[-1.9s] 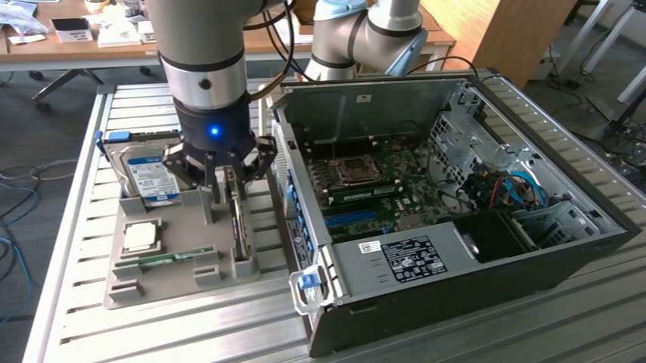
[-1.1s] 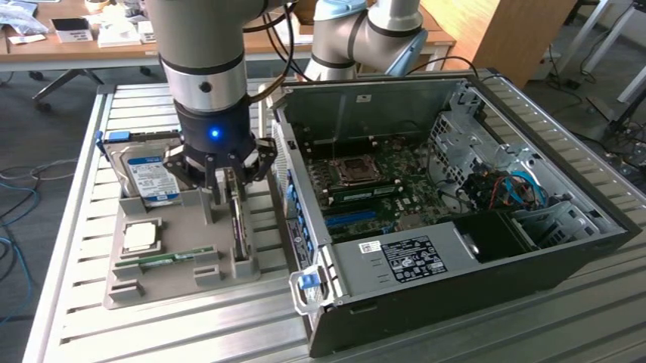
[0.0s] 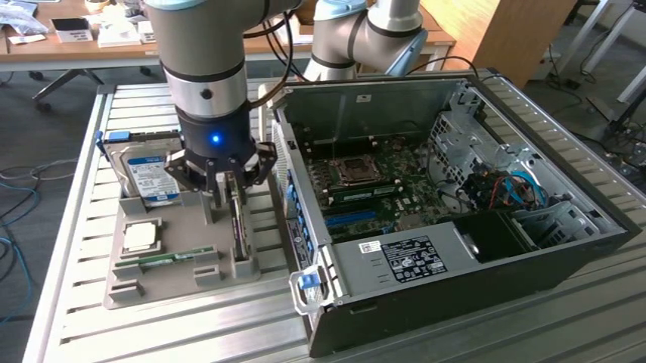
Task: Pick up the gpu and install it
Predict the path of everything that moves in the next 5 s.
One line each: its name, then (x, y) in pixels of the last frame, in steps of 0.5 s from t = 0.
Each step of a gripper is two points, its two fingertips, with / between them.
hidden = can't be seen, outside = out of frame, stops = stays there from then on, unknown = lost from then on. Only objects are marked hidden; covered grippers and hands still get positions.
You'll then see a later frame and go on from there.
gripper: (243, 202)/(220, 205) (243, 203)/(221, 206) (244, 204)/(221, 207) (245, 204)/(222, 207) (245, 205)/(222, 207) (245, 207)/(223, 209) (245, 208)/(223, 210) (246, 209)/(224, 212) stops

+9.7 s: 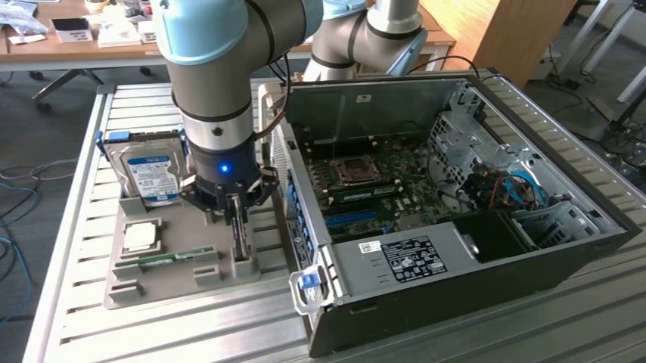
graphics card: (237, 214) (237, 213) (237, 213) (237, 212) (237, 212) (237, 210) (237, 208) (236, 206) (236, 204) stops
gripper: (245, 220)/(229, 222) (243, 220)/(232, 222) (243, 220)/(232, 222) (243, 220)/(232, 222) (243, 220)/(232, 221) (242, 217)/(231, 218) (242, 214)/(230, 215) (242, 211)/(230, 212) (241, 209)/(230, 210) stops

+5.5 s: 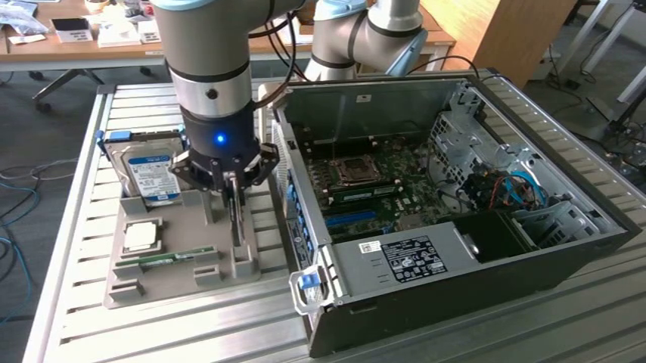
graphics card: (235, 199) (234, 196) (234, 193) (233, 190) (232, 186) (232, 184) (231, 181) (231, 179) (231, 178) (230, 174) (230, 170)
gripper: (241, 202)/(229, 204) (240, 200)/(228, 202) (240, 198)/(228, 199) (240, 194)/(227, 195) (239, 190)/(227, 191) (239, 185)/(226, 187) (238, 182)/(225, 183) (238, 182)/(225, 183) (238, 181)/(225, 183) (238, 178)/(225, 179) (237, 173)/(224, 174)

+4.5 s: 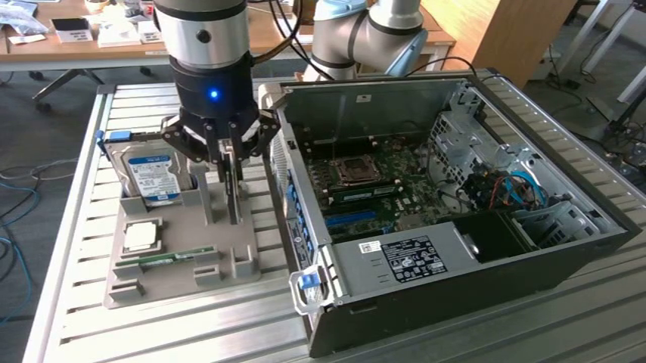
graphics card: (230, 174) (230, 170) (229, 165) (229, 159) (227, 153) (226, 146) (225, 139) (225, 133) (224, 128) (223, 121) (222, 118)
gripper: (238, 178)/(225, 179) (237, 173)/(224, 174) (237, 168)/(223, 169) (236, 162)/(222, 163) (235, 155)/(221, 156) (234, 147)/(220, 149) (233, 139)/(219, 140) (233, 133)/(218, 134) (232, 128)/(217, 129) (231, 122)/(216, 123) (231, 119)/(216, 120)

